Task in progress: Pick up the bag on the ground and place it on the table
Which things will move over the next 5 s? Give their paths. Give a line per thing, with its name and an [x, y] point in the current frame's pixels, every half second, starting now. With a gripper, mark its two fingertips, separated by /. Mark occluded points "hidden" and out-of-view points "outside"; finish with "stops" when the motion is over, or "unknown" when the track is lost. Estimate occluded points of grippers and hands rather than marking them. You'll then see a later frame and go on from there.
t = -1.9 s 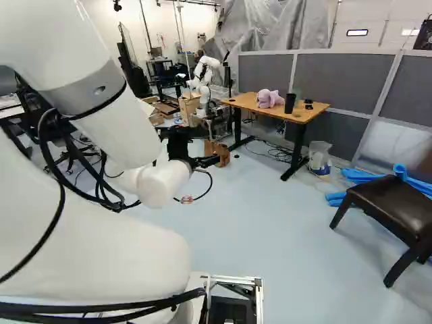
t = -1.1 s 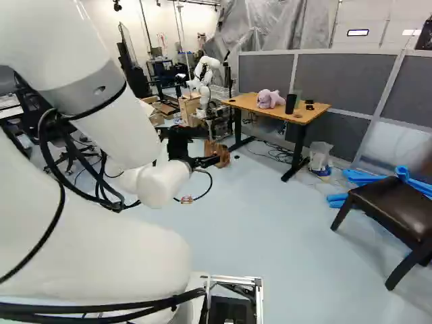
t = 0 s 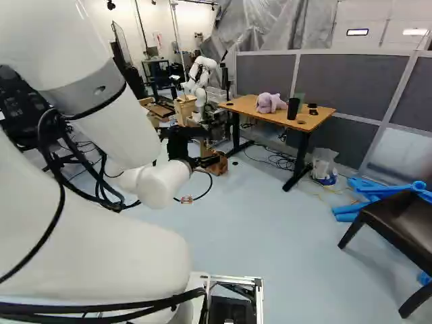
brown paper bag: [214, 161] [212, 166] [210, 171] [209, 177] [208, 184] [207, 192] [207, 200] [207, 209] [206, 216] [206, 222] [205, 226]
black two-finger gripper: [162, 131]/[204, 132] [162, 131]/[204, 132] [162, 131]/[204, 132] [162, 131]/[204, 132] [162, 131]/[204, 132] [162, 131]/[204, 132] [162, 131]/[204, 132] [162, 131]/[204, 132] [164, 128]/[204, 129] [165, 126]/[204, 126] [167, 123]/[204, 124]

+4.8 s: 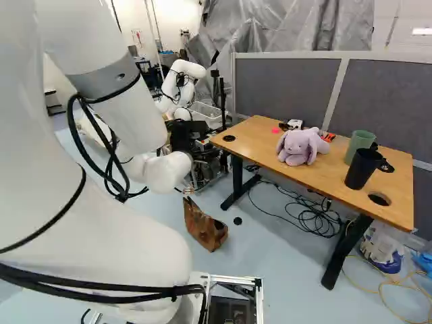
black two-finger gripper: [166, 124]/[204, 125] [170, 123]/[205, 124] [173, 128]/[206, 130] [175, 139]/[206, 142] [177, 151]/[206, 155] [178, 164]/[206, 168] [180, 174]/[206, 178] [181, 183]/[207, 187] [182, 190]/[207, 194] [183, 195]/[206, 200] [184, 200]/[206, 205]

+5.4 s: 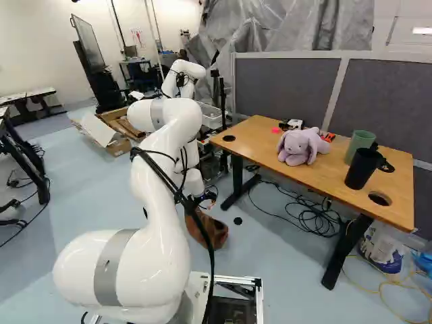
brown paper bag: [205, 226] [205, 226] [205, 226] [205, 226] [205, 227] [204, 228] [202, 228] [200, 225] [200, 222] [200, 217] [199, 212]
black two-finger gripper: [184, 205]/[206, 209] [185, 210]/[206, 214] [186, 214]/[206, 218] [187, 220]/[206, 224] [192, 223]/[202, 226] [195, 223]/[200, 224] [195, 220]/[198, 221] [195, 217]/[198, 217] [195, 213]/[197, 214] [194, 208]/[197, 209] [194, 205]/[196, 205]

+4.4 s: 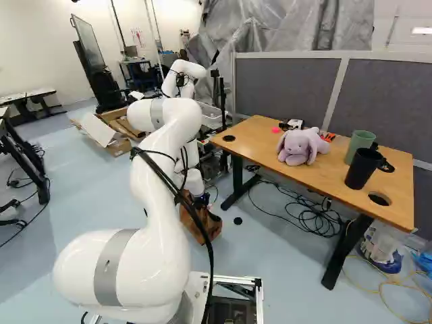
brown paper bag: [200, 218] [199, 213] [198, 210] [198, 207] [197, 205] [196, 203] [196, 198] [196, 190] [196, 184] [196, 177] [195, 171]
black two-finger gripper: [194, 209]/[197, 210] [194, 205]/[196, 206] [193, 202]/[196, 202] [192, 198]/[195, 199] [191, 195]/[194, 196] [191, 191]/[194, 192] [191, 186]/[194, 186] [192, 179]/[194, 180] [193, 172]/[196, 172] [194, 164]/[197, 165] [193, 158]/[196, 159]

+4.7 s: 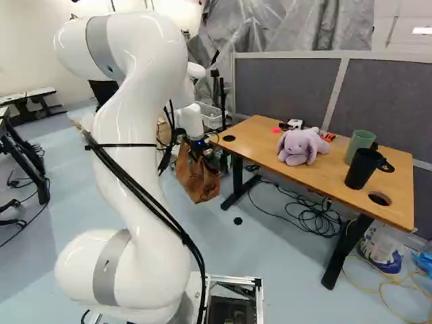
brown paper bag: [196, 174] [195, 169] [193, 164] [192, 158] [193, 151] [194, 144] [192, 141] [189, 138] [188, 134] [186, 130] [185, 126]
black two-finger gripper: [194, 161]/[197, 162] [192, 156]/[195, 157] [190, 150]/[193, 151] [189, 145]/[192, 145] [191, 139]/[193, 139] [191, 132]/[194, 133] [189, 126]/[192, 127] [187, 121]/[190, 122] [186, 117]/[189, 117] [184, 112]/[187, 113] [183, 107]/[186, 108]

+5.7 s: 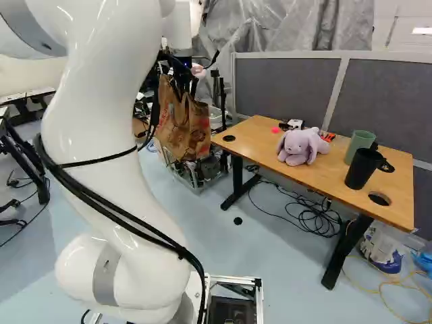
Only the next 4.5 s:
brown paper bag: [182, 122] [183, 122] [182, 122] [186, 122] [184, 122] [182, 122] [186, 126] [190, 130] [190, 133] [189, 135]
black two-finger gripper: [180, 101]/[184, 101] [180, 101]/[184, 101] [180, 101]/[184, 101] [180, 101]/[184, 101] [180, 101]/[184, 101] [180, 101]/[184, 101] [184, 104]/[187, 105] [186, 107]/[191, 108] [186, 111]/[196, 111] [180, 113]/[206, 111]

